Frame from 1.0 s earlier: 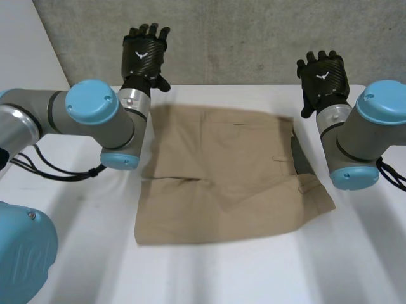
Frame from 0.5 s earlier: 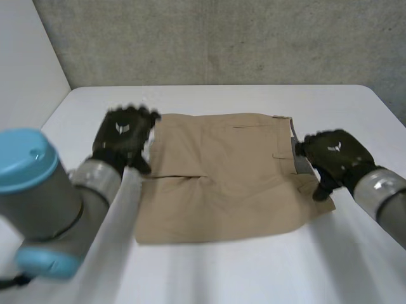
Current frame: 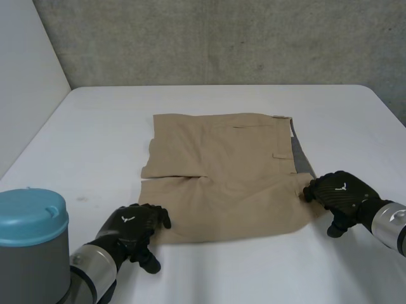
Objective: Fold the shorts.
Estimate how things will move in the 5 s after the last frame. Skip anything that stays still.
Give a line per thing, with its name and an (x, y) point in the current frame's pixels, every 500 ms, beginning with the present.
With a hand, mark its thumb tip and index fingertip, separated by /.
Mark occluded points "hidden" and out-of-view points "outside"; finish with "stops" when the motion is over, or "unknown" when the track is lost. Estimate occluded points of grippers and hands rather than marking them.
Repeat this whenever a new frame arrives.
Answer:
khaki shorts: (225, 178) (226, 175) (225, 174) (222, 174) (222, 173) (226, 168) (226, 167) (225, 167) (225, 193) (209, 29) (216, 161)
left robot hand: (155, 269)/(168, 226) (161, 244)/(171, 206) (160, 221)/(167, 182) (138, 229)/(150, 189) (151, 257)/(165, 221) (155, 224)/(164, 194) (133, 191)/(140, 167) (112, 157)/(116, 140) (122, 166)/(128, 153) outside (126, 197)/(132, 186)
right robot hand: (332, 233)/(308, 199) (327, 219)/(307, 190) (313, 203)/(299, 188) (315, 195)/(308, 181) (313, 197)/(304, 182) (310, 201)/(301, 186) (323, 181)/(315, 165) (336, 161)/(330, 145) (317, 175)/(307, 160) outside (294, 201)/(279, 177)

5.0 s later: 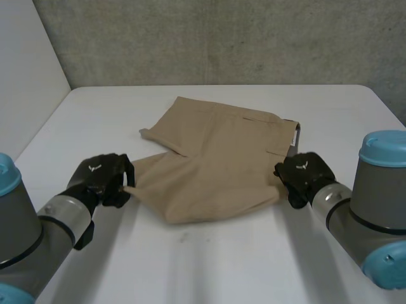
khaki shorts: (216, 161) (219, 186) (224, 201) (231, 184) (231, 183) (232, 180) (232, 180) (232, 180) (255, 185) (256, 186) (232, 203)
left robot hand: (126, 197)/(132, 186) (121, 188)/(127, 176) (127, 173)/(133, 160) (167, 138)/(174, 118) (170, 138)/(180, 96) (170, 141)/(180, 102) (157, 143)/(167, 91) (147, 195)/(157, 135) (145, 201)/(153, 140) (143, 198)/(151, 137) (172, 191)/(180, 130)
right robot hand: (294, 201)/(279, 177) (312, 217)/(296, 196) (326, 220)/(310, 200) (319, 180)/(306, 152) (315, 171)/(304, 129) (309, 167)/(305, 125) (327, 182)/(320, 136) (313, 234)/(306, 203) (350, 206)/(349, 192) (270, 166)/(244, 143) (234, 220)/(202, 179)

